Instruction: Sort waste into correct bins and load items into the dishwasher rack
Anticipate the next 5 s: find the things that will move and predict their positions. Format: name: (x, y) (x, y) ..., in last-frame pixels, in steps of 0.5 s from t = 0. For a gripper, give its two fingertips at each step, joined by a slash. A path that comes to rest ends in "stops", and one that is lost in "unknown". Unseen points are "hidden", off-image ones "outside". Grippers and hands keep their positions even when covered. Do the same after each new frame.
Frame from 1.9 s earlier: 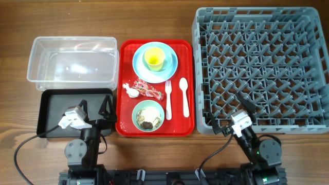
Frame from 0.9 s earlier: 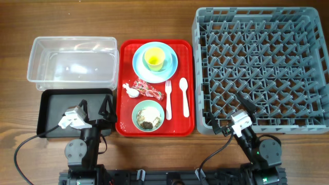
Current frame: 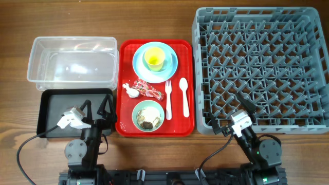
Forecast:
robot's left gripper: (89, 100)/(108, 95) (99, 99)/(117, 98) (89, 99)/(113, 94) (106, 82)/(107, 82) (120, 83)/(129, 80) (126, 86)/(139, 81) (132, 92)/(141, 88) (132, 95)/(140, 92) (131, 95)/(139, 91) (134, 96)/(134, 96) (112, 63)/(113, 63)

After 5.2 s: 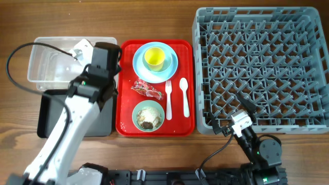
robot's left gripper: (100, 64)/(100, 63) (81, 72)/(102, 56) (132, 84)/(138, 82) (141, 94)/(158, 90) (144, 93)/(158, 89) (142, 92)/(156, 88) (141, 94)/(155, 90) (141, 93)/(155, 90) (137, 95)/(151, 92) (139, 93)/(147, 91) (140, 90)/(140, 90)

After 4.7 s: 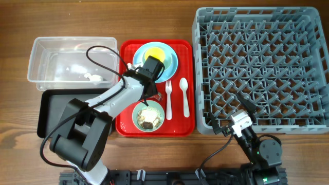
red candy wrapper: (148, 91) (147, 91) (147, 91) (147, 91) (147, 91) (147, 91) (143, 91) hidden (90, 69) stops
robot's left gripper: (141, 92)/(144, 91) (131, 89)/(132, 89) (125, 92)/(135, 87) (142, 96)/(159, 90) (142, 98)/(162, 90) (145, 96)/(158, 91) (147, 96)/(147, 96) (118, 62)/(118, 62) (86, 68)/(100, 52) (101, 68)/(115, 53) (154, 104)/(154, 104)

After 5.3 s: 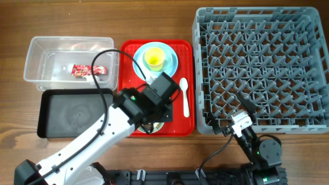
green bowl: (149, 117) (149, 117) (149, 117) (149, 117) (149, 117) (149, 117) (149, 117) (147, 114) (144, 109) stops
rice and food scraps: (149, 120) hidden hidden hidden hidden (149, 120) (149, 120) (147, 117) (145, 113) stops
robot's left gripper: (163, 112)/(163, 112) (162, 116)/(164, 116) (162, 116)/(164, 116) (163, 115)/(164, 115) (161, 115)/(161, 115) (153, 112)/(153, 112) (151, 110)/(151, 110) (144, 106)/(144, 106) (138, 98)/(138, 98) (134, 98)/(134, 98) (143, 102)/(148, 101)

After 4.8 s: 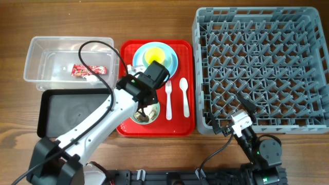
green bowl: (144, 108) (144, 108) hidden hidden hidden hidden (137, 107) stops
robot's left gripper: (138, 98)/(144, 97) (148, 105)/(153, 104) (154, 111)/(158, 110) (155, 110)/(159, 110) (155, 111)/(159, 111) (155, 111)/(159, 112) (149, 108)/(154, 109) (149, 108)/(153, 109) (151, 110)/(153, 110) stops

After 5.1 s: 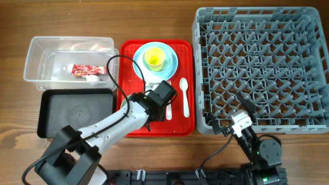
green bowl: (137, 108) (137, 108) hidden hidden (88, 100) (84, 100) (73, 99) (74, 99) (76, 93) (76, 92) (78, 95)
rice and food scraps: hidden hidden hidden hidden (86, 102) (81, 102) (71, 108) (73, 117) stops
robot's left gripper: (150, 112)/(152, 112) (151, 111)/(151, 111) (151, 109)/(151, 109) (140, 92)/(140, 92) (103, 89)/(103, 89) (86, 88)/(86, 88) (71, 90)/(71, 90) stops

